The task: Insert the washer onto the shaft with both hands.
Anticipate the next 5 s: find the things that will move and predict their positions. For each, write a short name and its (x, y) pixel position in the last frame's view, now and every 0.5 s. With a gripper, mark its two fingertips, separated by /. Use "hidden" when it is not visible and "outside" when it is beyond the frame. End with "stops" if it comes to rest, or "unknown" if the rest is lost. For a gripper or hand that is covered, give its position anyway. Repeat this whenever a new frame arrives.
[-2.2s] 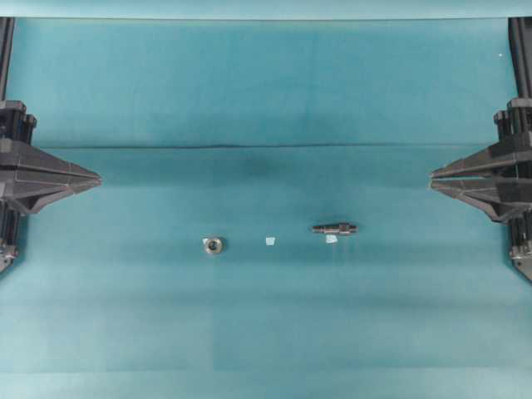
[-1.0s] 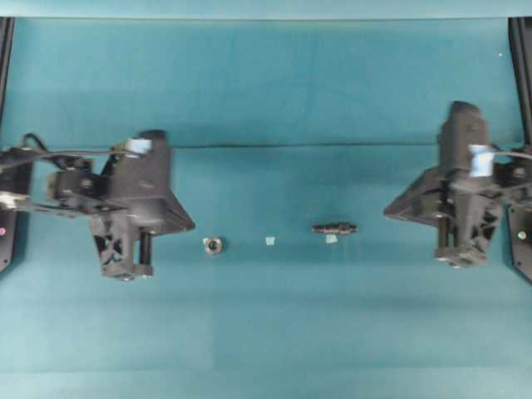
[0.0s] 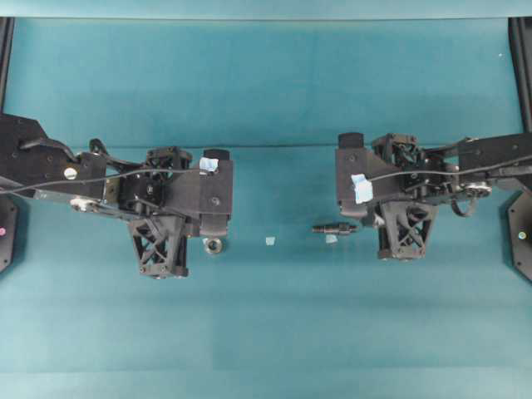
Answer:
robot's left gripper: (215, 228)/(215, 229) (223, 208)/(220, 257) (221, 216)/(219, 262) (220, 223)/(221, 267) stops
robot's right gripper: (358, 215)/(358, 212) (355, 244)/(353, 186) (346, 244)/(347, 189) (345, 246)/(346, 193) (345, 249)/(346, 197) (344, 251)/(345, 200) (344, 253)/(344, 202) (346, 254)/(342, 203) (346, 254)/(344, 203) (347, 253)/(347, 203) (348, 253)/(348, 204)

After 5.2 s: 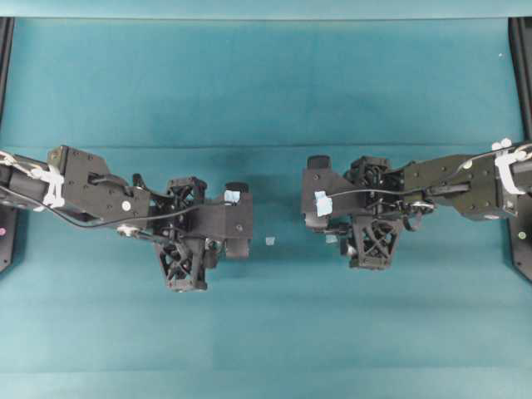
silver metal washer: (214, 245) (214, 245) (214, 245) (214, 245) (214, 247) (219, 245) (225, 243) (237, 238) (243, 239) (250, 240) (265, 246)
dark threaded metal shaft: (335, 229) (335, 230) (335, 230) (335, 229) (336, 227) (338, 222) (339, 221) (335, 233) (333, 244) (328, 254) (322, 256)
robot's left gripper: (222, 231)/(222, 263) (222, 240)/(222, 258) (223, 239)/(223, 258) (224, 240)/(223, 258) (224, 241)/(224, 259) (226, 240)/(226, 258) (230, 235)/(229, 254) (240, 226)/(239, 246) (245, 229)/(245, 250) (251, 227)/(250, 248) (277, 235)/(276, 256)
robot's right gripper: (349, 243)/(349, 213) (349, 232)/(349, 226) (350, 232)/(350, 227) (351, 230)/(351, 225) (351, 229)/(351, 224) (354, 222)/(353, 218) (350, 221)/(350, 216) (346, 236)/(346, 231) (344, 249)/(344, 244) (341, 259)/(341, 254) (334, 262)/(333, 257)

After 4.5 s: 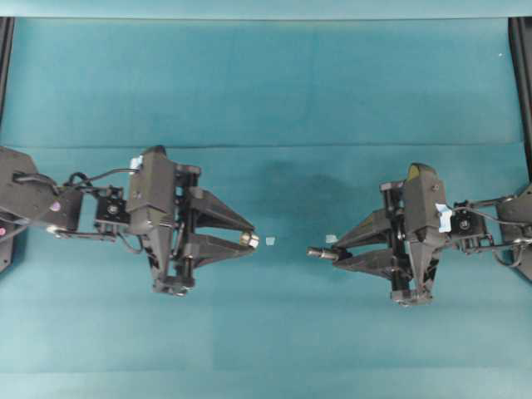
silver metal washer: (250, 240) (265, 246) (279, 252) (286, 253) (287, 254) (288, 254) (293, 255) (298, 256) stops
dark threaded metal shaft: (328, 254) (323, 256) (317, 259) (308, 259) (304, 259) (302, 258) stops
robot's left gripper: (251, 227)/(250, 248) (276, 235)/(276, 256) (282, 240)/(281, 261) (289, 241)/(289, 262) (290, 241)/(290, 262) (289, 242)/(289, 262) (293, 243)/(293, 263) (299, 245)/(300, 266) (305, 247)/(305, 267) (306, 247)/(307, 267) (310, 227)/(313, 278)
robot's right gripper: (341, 259)/(341, 254) (334, 262)/(334, 257) (328, 264)/(327, 259) (320, 264)/(320, 259) (316, 264)/(316, 259) (315, 264)/(314, 258) (312, 264)/(312, 258) stops

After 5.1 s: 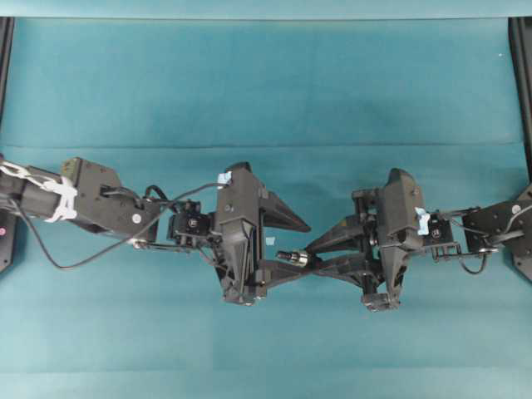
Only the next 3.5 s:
robot's left gripper: (311, 226)/(314, 277) (277, 217)/(279, 270) (220, 207)/(218, 261) (215, 205)/(213, 260) stops

